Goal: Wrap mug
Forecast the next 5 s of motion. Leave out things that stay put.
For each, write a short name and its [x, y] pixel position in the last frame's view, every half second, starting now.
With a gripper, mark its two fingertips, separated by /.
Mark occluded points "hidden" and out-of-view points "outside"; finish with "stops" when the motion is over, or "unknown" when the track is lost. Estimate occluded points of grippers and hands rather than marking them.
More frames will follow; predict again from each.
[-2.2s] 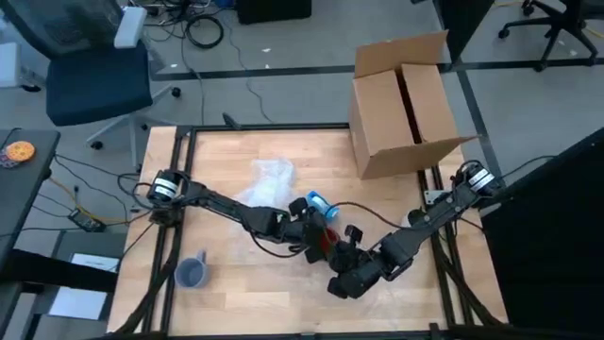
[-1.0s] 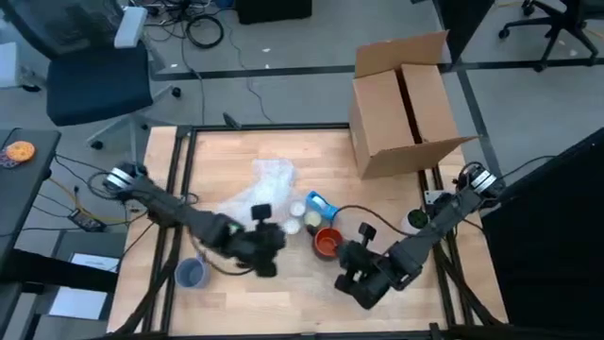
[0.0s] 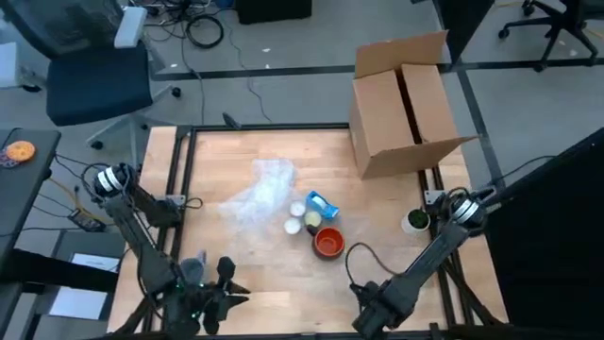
left gripper: [251, 292]/[249, 298] [257, 289]/[255, 295] [262, 286]/[260, 291] [264, 284]/[262, 290] [279, 288]/[278, 294] [300, 283]/[299, 290] [318, 267]/[318, 275] [323, 254]/[321, 261] [325, 247]/[324, 253] [325, 244]/[324, 248] [324, 248]/[323, 252]
right gripper: [352, 285]/[350, 288] [350, 285]/[348, 287] [348, 284]/[346, 286] [346, 282]/[344, 285] [341, 267]/[339, 270] [330, 248]/[328, 251] [330, 243]/[328, 246] stops

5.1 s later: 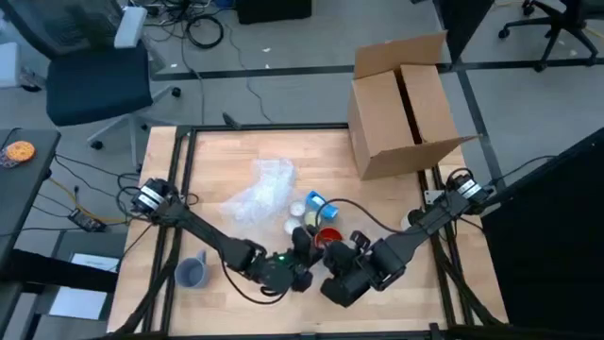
left gripper: [324, 249]/[323, 253] [321, 243]/[321, 246] [319, 237]/[319, 241] [319, 236]/[319, 240] [320, 236]/[320, 240] [320, 236]/[320, 240] [320, 238]/[320, 243] [322, 237]/[322, 242] [326, 238]/[326, 243] [327, 249]/[327, 253] [327, 265]/[327, 269]
right gripper: [328, 243]/[326, 246] [329, 237]/[325, 242] [332, 235]/[327, 241] [343, 246]/[337, 253] [354, 257]/[348, 265] [361, 262]/[356, 271] [356, 248]/[350, 255] [346, 252]/[342, 255] [335, 225]/[332, 229] [335, 229]/[332, 232] [343, 247]/[341, 251]

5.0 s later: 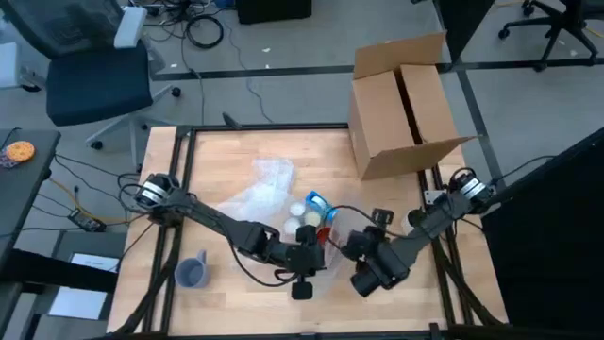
red mug: [326, 243] [325, 243] [325, 244] hidden hidden hidden [323, 252] stops
clear bubble wrap sheet: [330, 249] [328, 248] [327, 248] [319, 246] [313, 243] [309, 241] stops
left gripper: [327, 265]/[327, 269] [339, 279]/[338, 281] [337, 292]/[335, 295] [336, 298]/[334, 301] [331, 300]/[329, 303] [321, 298]/[319, 301] [317, 300]/[315, 302] [318, 300]/[316, 303] [318, 300]/[316, 303] [319, 295]/[317, 299] [318, 284]/[316, 288]
right gripper: [343, 247]/[341, 251] [361, 259]/[360, 263] [358, 243]/[356, 247] [335, 247]/[333, 252] [318, 253]/[316, 257] [312, 258]/[311, 262] [309, 262]/[308, 266] [311, 267]/[309, 271] [312, 272]/[311, 276] [321, 267]/[319, 271] [318, 269]/[317, 273]

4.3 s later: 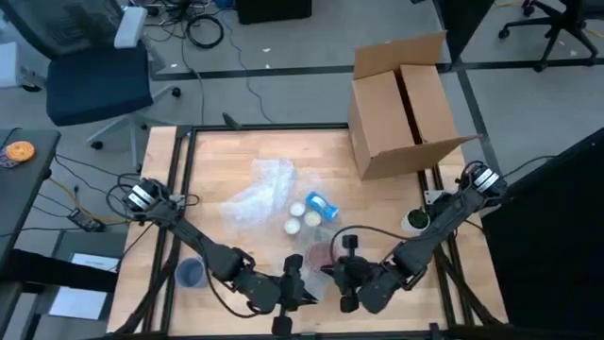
left gripper: [319, 300]/[317, 303] [318, 289]/[316, 292] [317, 277]/[315, 282] [320, 269]/[318, 273] [323, 261]/[321, 264] [324, 258]/[323, 260] [326, 252]/[324, 255] [326, 251]/[324, 254] [326, 250]/[324, 253] [326, 249]/[324, 253] [311, 237]/[310, 243]
right gripper: [322, 266]/[320, 270] [319, 268]/[318, 272] [317, 270]/[316, 275] [323, 270]/[322, 275] [329, 270]/[328, 275] [330, 265]/[329, 270] [333, 268]/[332, 273] [329, 266]/[328, 271] [324, 261]/[323, 267] [318, 256]/[317, 264] [320, 254]/[319, 263]

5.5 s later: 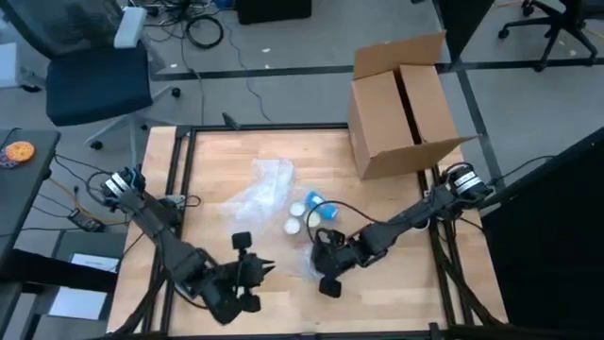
left gripper: [276, 262]/[276, 267] [283, 264]/[282, 271] [295, 261]/[294, 268] [295, 260]/[294, 267] [292, 259]/[291, 266] [290, 259]/[289, 265] [303, 270]/[302, 276] [319, 280]/[319, 285] [324, 272]/[324, 277] [327, 269]/[327, 275] [305, 263]/[304, 268]

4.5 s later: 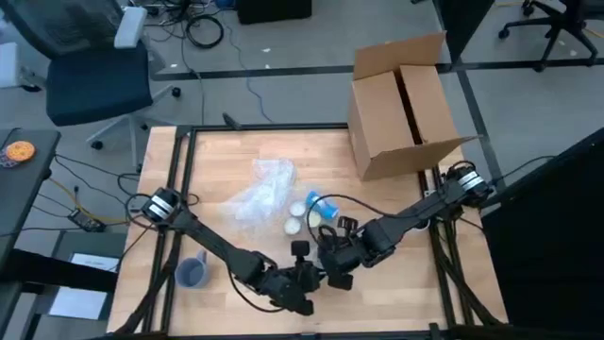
clear bubble wrap sheet: [307, 239] [306, 239] [306, 240] [306, 240] [306, 240] [305, 240] [303, 242] [298, 247] [294, 259] [293, 268] [293, 270]
left gripper: [327, 269]/[327, 275] [305, 263]/[304, 268] [282, 257]/[282, 262] [275, 253]/[275, 258] [275, 253]/[275, 258] [277, 254]/[277, 259] [277, 255]/[278, 260] [277, 254]/[278, 259] [298, 258]/[298, 263] stops
right gripper: [320, 251]/[320, 259] [319, 252]/[319, 260] [317, 252]/[317, 261] [315, 254]/[315, 262] [315, 250]/[315, 259] [314, 253]/[314, 262] [315, 255]/[315, 262] [313, 259]/[314, 264] [312, 267]/[314, 272] [314, 275]/[316, 280] [315, 277]/[317, 281]

